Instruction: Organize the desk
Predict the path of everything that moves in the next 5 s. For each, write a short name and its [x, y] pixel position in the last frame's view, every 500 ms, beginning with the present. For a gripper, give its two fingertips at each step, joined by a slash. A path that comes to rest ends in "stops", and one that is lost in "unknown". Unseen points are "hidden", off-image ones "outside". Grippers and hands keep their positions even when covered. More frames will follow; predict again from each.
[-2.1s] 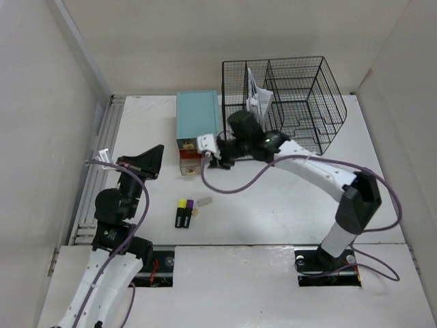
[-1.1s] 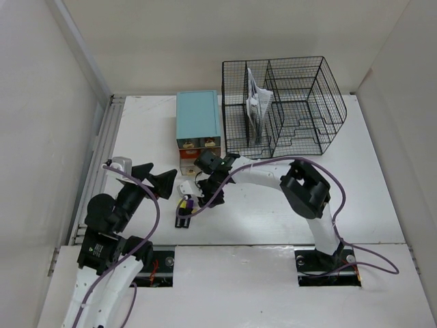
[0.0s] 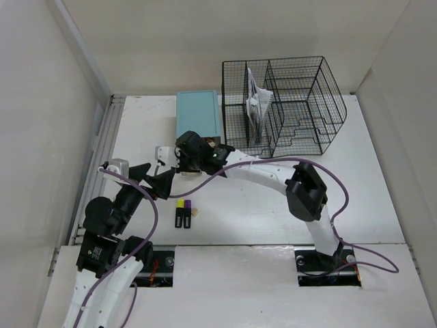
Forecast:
robot's right gripper: [186, 163]/[186, 161] [190, 154]/[191, 151] [192, 174]/[191, 162] [204, 210]/[197, 202] [200, 218]/[193, 209] [195, 214]/[194, 212] [189, 194]/[188, 192] [188, 166]/[188, 164] [192, 167]/[195, 156] [184, 168]/[184, 168] [189, 179]/[189, 179]

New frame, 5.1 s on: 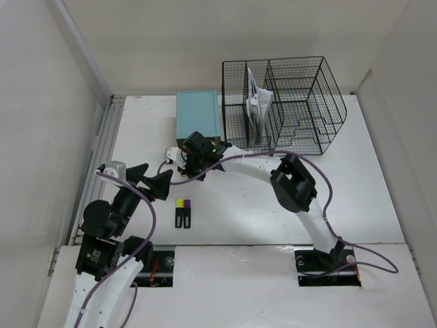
purple-capped highlighter: [188, 214] [188, 214] [188, 214] [188, 214] [188, 214] [188, 214] [188, 214] [188, 217] [188, 236] stops
small clear drawer with gold knob: [190, 163] hidden [190, 152] [190, 152] [190, 152] [190, 152] [190, 152] [189, 158] stops
small clear drawer with gold knob: hidden hidden hidden [210, 152] [210, 152] [210, 152] [210, 152] [210, 162] stops
robot's left gripper: [148, 164]/[171, 169] [147, 164]/[171, 169] [149, 164]/[150, 164] [181, 181]/[187, 170] [204, 176]/[208, 165] [207, 162]/[210, 152] [208, 155]/[208, 151] [208, 179]/[208, 175] [208, 184]/[211, 170] [207, 159]/[207, 159] [160, 127]/[186, 125]
robot's right gripper: [190, 179]/[190, 179] [196, 155]/[196, 155] [201, 158]/[201, 158] [222, 132]/[227, 114] [237, 127]/[243, 111] [236, 131]/[240, 114] [236, 133]/[239, 116] [235, 136]/[238, 119] [234, 137]/[237, 121] [234, 138]/[237, 123] [222, 185]/[216, 169]

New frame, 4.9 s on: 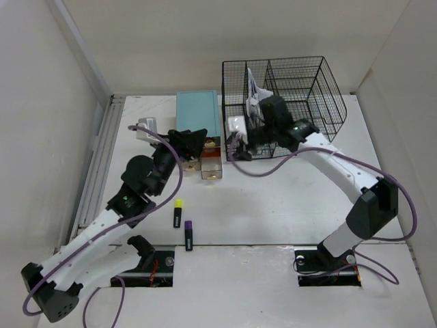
robot's left gripper: [189, 130]/[203, 129] [114, 156]/[144, 146] [112, 160]/[141, 152] [113, 160]/[141, 153] [111, 162]/[138, 156] stops
robot's right gripper: [226, 158]/[225, 144] [209, 217]/[199, 207] [196, 225]/[186, 219] [197, 237]/[186, 234] [195, 240]/[190, 239] [187, 229]/[182, 225] [193, 165]/[193, 159] [210, 156]/[210, 150] [210, 160]/[211, 153] [211, 154]/[212, 150] [210, 154]/[210, 152]

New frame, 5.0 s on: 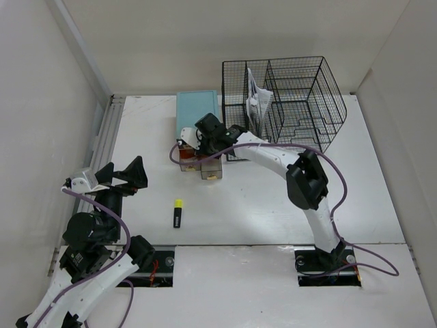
yellow-capped highlighter: [178, 213] [178, 213] [178, 213] [178, 213] [178, 213] [178, 213] hidden hidden hidden [209, 142] [211, 156]
robot's left gripper: [111, 162]/[139, 156] [111, 162]/[139, 156] [111, 162]/[138, 155] [107, 165]/[134, 157] [102, 167]/[129, 158] [103, 166]/[129, 158] [100, 168]/[126, 159] stops
robot's right gripper: [210, 154]/[210, 152] [211, 162]/[212, 160] [217, 168]/[217, 166] [201, 172]/[197, 154] [191, 213]/[179, 203] [185, 218]/[173, 210] [188, 221]/[177, 216] [197, 223]/[192, 220] [195, 173]/[195, 167] [206, 145]/[208, 141] [205, 156]/[208, 151]

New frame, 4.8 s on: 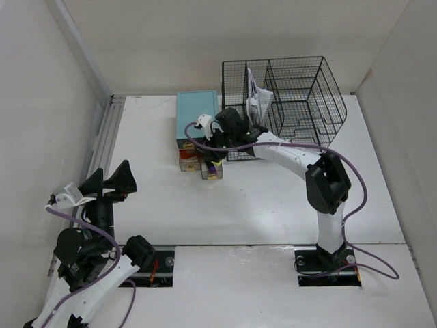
small clear drawer with gold knob: [212, 165] [212, 165] [212, 165] [212, 165] [211, 162] hidden hidden [210, 152] stops
robot's left gripper: [100, 168]/[125, 160] [100, 168]/[125, 160] [100, 168]/[125, 160] [100, 168]/[126, 159] [100, 167]/[126, 159] [101, 167]/[126, 159] [146, 163]/[153, 159] [179, 179]/[179, 179] [183, 177]/[183, 177] [179, 165]/[179, 164] [183, 153]/[183, 153]
robot's right gripper: [205, 158]/[208, 154] [205, 158]/[208, 154] [204, 161]/[209, 154] [197, 165]/[197, 165] [216, 186]/[216, 186] [213, 167]/[213, 167] [213, 155]/[213, 155] [217, 127]/[217, 127] [222, 132]/[222, 132] [226, 130]/[226, 130] [228, 128]/[228, 128]

